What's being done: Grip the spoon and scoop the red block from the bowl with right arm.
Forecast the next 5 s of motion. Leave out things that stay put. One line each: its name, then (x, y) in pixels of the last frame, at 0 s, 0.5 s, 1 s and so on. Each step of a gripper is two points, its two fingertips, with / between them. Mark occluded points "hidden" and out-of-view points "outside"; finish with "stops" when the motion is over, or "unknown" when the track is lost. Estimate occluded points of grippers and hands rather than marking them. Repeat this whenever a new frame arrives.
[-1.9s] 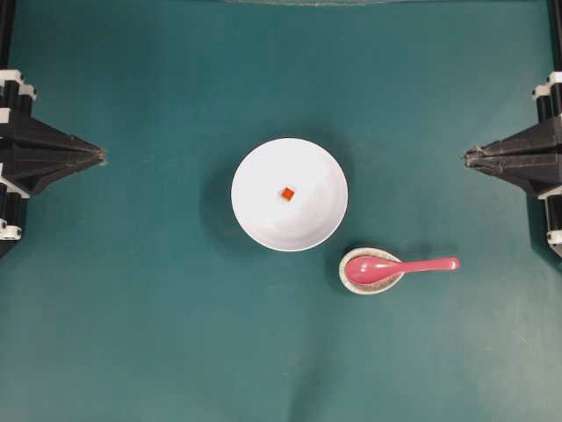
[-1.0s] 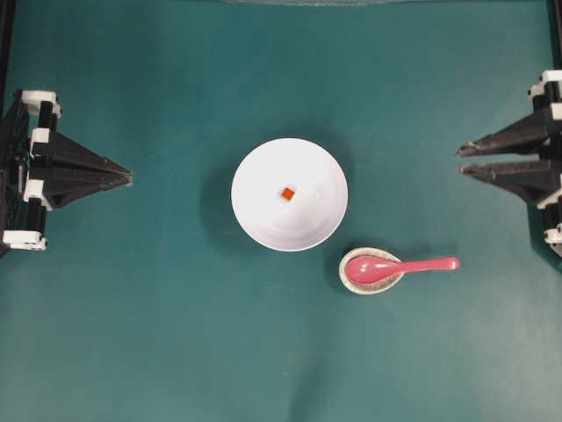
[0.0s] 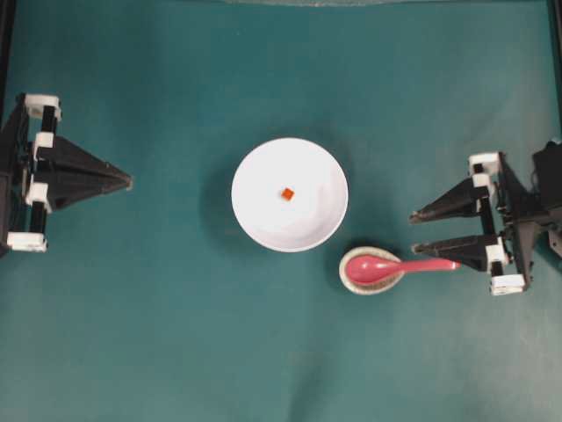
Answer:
pink spoon: (393, 268) (393, 268) (393, 268) (393, 268) (393, 268) (393, 268) (393, 268) (392, 269) (392, 269) (396, 256) (397, 205)
robot's right gripper: (423, 258)/(415, 206) (419, 291)/(413, 242) (422, 283)/(418, 236) (420, 290)/(415, 243) (418, 290)/(414, 244) (417, 288)/(414, 246) (417, 285)/(414, 249) (417, 282)/(414, 251) (417, 285)/(414, 253) (425, 275)/(420, 241) (423, 218)/(421, 182)

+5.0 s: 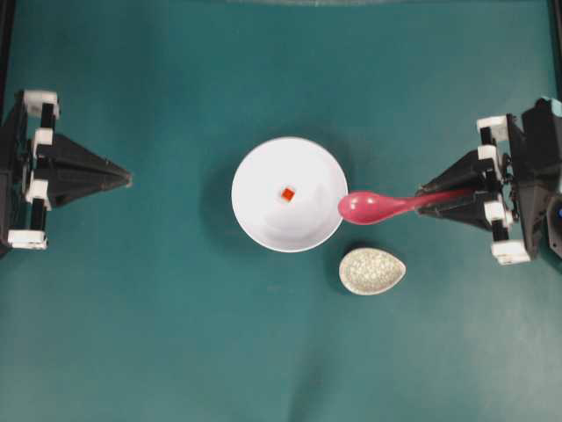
pink spoon: (397, 204) (364, 184) (326, 188) (319, 187) (331, 183) (328, 185) (315, 188) (303, 189) (295, 190) (287, 190) (282, 190)
small red block: (288, 193) (288, 193) (288, 193) (288, 193) (288, 193) (288, 193) (280, 196) (270, 195) (264, 192) (257, 188) (254, 189)
robot's right gripper: (423, 216)/(421, 181) (403, 192)/(402, 157) (354, 189)/(355, 156) (335, 194)/(339, 163) (349, 184)/(355, 154) (337, 192)/(343, 162) (330, 197)/(335, 167) (307, 200)/(312, 170) (304, 204)/(308, 173) (300, 197)/(304, 167) (291, 196)/(296, 166)

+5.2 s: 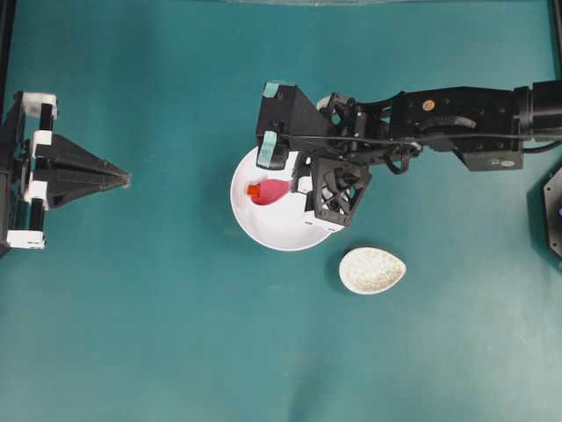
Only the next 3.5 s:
pink spoon: (280, 190) (278, 184) (292, 177) (306, 171) (316, 167) (321, 166) (324, 166) (326, 167)
small red block: (253, 190) (250, 185) (262, 177) (273, 169) (282, 164) (286, 164) (289, 165) (291, 166)
robot's right gripper: (291, 196)/(296, 166) (291, 191)/(297, 160) (295, 185)/(301, 153) (322, 179)/(326, 144) (347, 181)/(350, 145) (351, 181)/(354, 145) stops

